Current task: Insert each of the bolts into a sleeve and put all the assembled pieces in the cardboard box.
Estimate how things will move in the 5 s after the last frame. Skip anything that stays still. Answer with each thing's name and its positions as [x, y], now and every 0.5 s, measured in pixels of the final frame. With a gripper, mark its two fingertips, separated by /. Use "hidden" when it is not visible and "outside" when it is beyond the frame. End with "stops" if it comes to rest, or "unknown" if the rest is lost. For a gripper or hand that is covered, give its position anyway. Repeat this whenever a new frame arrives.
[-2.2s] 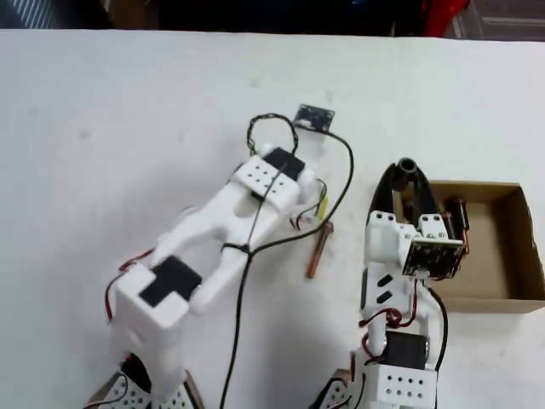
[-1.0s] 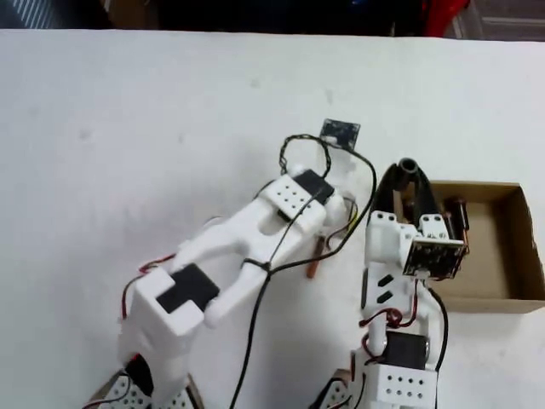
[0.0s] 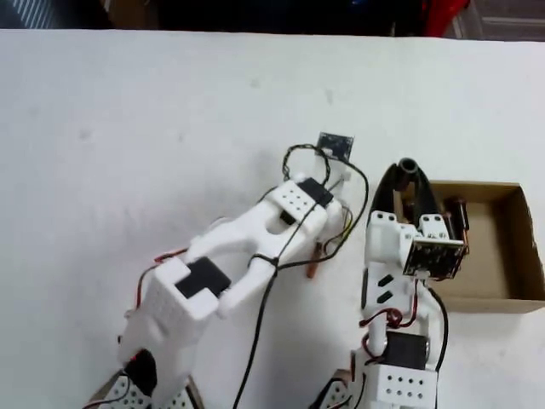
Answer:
copper bolt: [319, 250] [312, 245] [304, 239] [272, 222] [235, 217] [202, 219] [190, 226] [188, 224] [178, 200] stops
black sleeve: [404, 174] [404, 174] [404, 174] [396, 174] [367, 176] [338, 176] [314, 178] [297, 181] [286, 181] [278, 180] [278, 184]
left gripper: [318, 231]/[331, 235] [310, 225]/[322, 229] [301, 220]/[313, 223] [269, 202]/[281, 204] [232, 198]/[244, 201] [200, 200]/[212, 205] [190, 207]/[202, 212] [188, 205]/[200, 210] [177, 181]/[189, 185] stops
right gripper: [394, 166]/[416, 169] [394, 166]/[416, 169] [394, 166]/[416, 169] [385, 167]/[407, 169] [357, 169]/[379, 169] [327, 171]/[349, 167] [303, 173]/[325, 167] [285, 178]/[307, 169] [273, 178]/[296, 169] [267, 177]/[288, 169] [267, 181]/[288, 173]

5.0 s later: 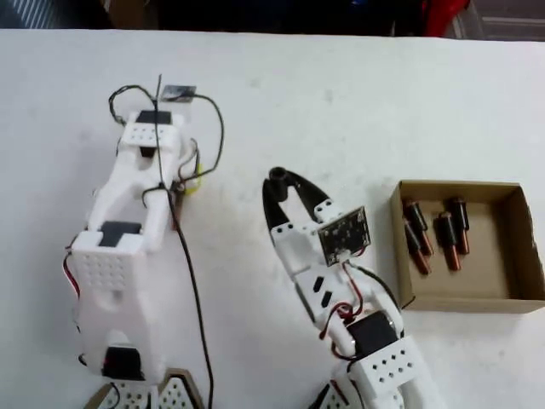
copper bolt: [180, 201] [180, 201] [175, 199] [171, 197] [166, 194] [190, 178] [213, 161] [237, 144] [242, 148] [248, 151] [254, 151]
black sleeve: [278, 184] [278, 184] [271, 187] [263, 190] [255, 193] stops
left gripper: [176, 182]/[189, 185] [176, 182]/[189, 185] [171, 179]/[184, 181] [166, 175]/[179, 176] [160, 171]/[174, 172] [182, 158]/[198, 159] [204, 144]/[221, 147] [226, 130]/[245, 134] [232, 134]/[252, 138] [238, 137]/[259, 141] [243, 136]/[265, 141]
right gripper: [267, 181]/[288, 173] [267, 181]/[288, 173] [259, 184]/[280, 176] [251, 188]/[272, 179] [243, 192]/[264, 181] stops

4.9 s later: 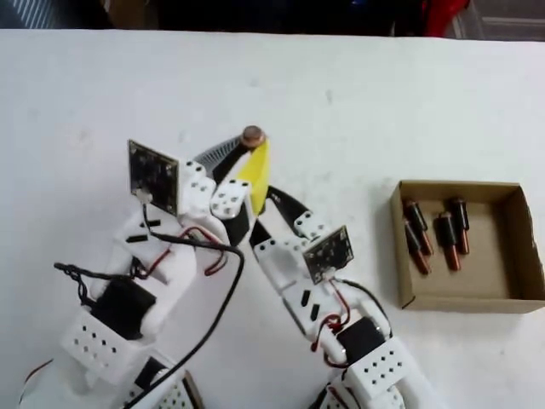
copper bolt: [255, 151] [250, 150] [244, 150] [246, 154] [250, 160] [250, 173] [250, 173] [251, 176] [251, 183] [253, 191] [255, 199]
left gripper: [244, 136]/[266, 141] [239, 136]/[260, 141] [233, 136]/[255, 141] [236, 140]/[256, 144] [239, 147]/[259, 151] [240, 159]/[261, 164] [240, 160]/[272, 166] [240, 164]/[275, 172] [240, 171]/[275, 181] [234, 170]/[275, 184] [212, 162]/[254, 178]

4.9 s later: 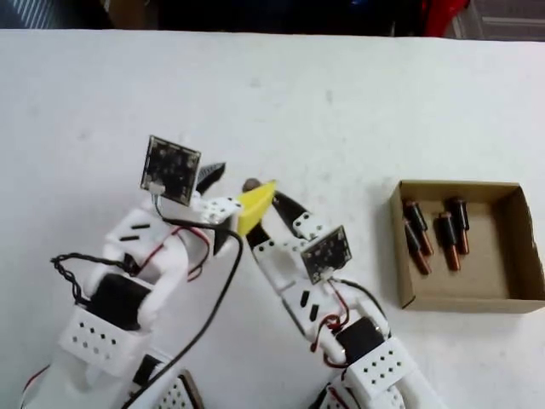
copper bolt: [255, 199] [255, 199] [273, 193] [280, 191] [289, 189] [312, 185] [359, 177] [382, 174] hidden hidden hidden
black sleeve: [255, 199] [255, 199] [272, 192] [280, 190] [288, 188] [311, 183] [358, 174] [381, 171] hidden hidden hidden
left gripper: [225, 164]/[275, 182] [163, 157]/[169, 158] [169, 212]/[177, 214] [155, 215]/[162, 216] [140, 219]/[146, 221] [127, 238]/[134, 239] [146, 269]/[154, 270] [153, 275]/[161, 277] stops
right gripper: [242, 198]/[263, 188] [242, 198]/[263, 188] [260, 188]/[281, 180] [267, 186]/[288, 177] [276, 184]/[296, 175] [299, 180]/[320, 172] [345, 171]/[367, 165] [368, 167]/[390, 162] [410, 184]/[430, 182] [459, 208]/[477, 210] [475, 224]/[493, 224]

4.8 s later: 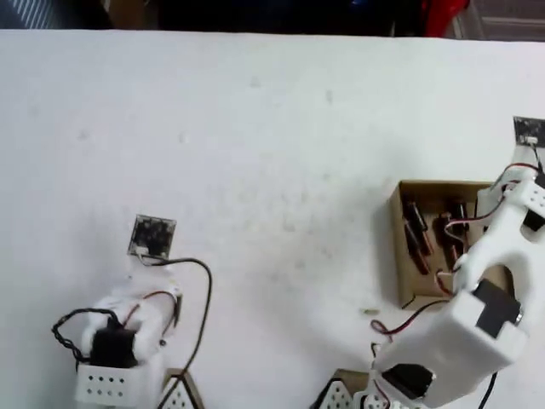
copper bolt: hidden hidden [479, 239] hidden hidden hidden hidden [468, 239] stops
right gripper: [479, 220]/[496, 222] [468, 230]/[487, 228] [456, 219]/[479, 215] [435, 202]/[461, 197] [406, 195]/[433, 189] [393, 216]/[416, 210] [385, 242]/[401, 239] [382, 263]/[393, 262] [378, 239]/[388, 237] [369, 232]/[378, 231] [358, 262]/[366, 260]

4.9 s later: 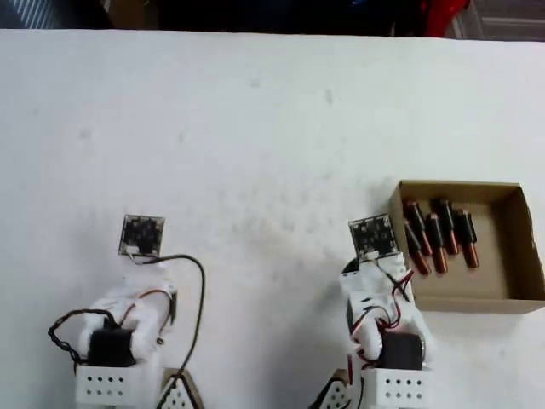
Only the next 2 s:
right gripper: [359, 259]/[367, 257] [356, 272]/[364, 270] [355, 279]/[363, 278] stops

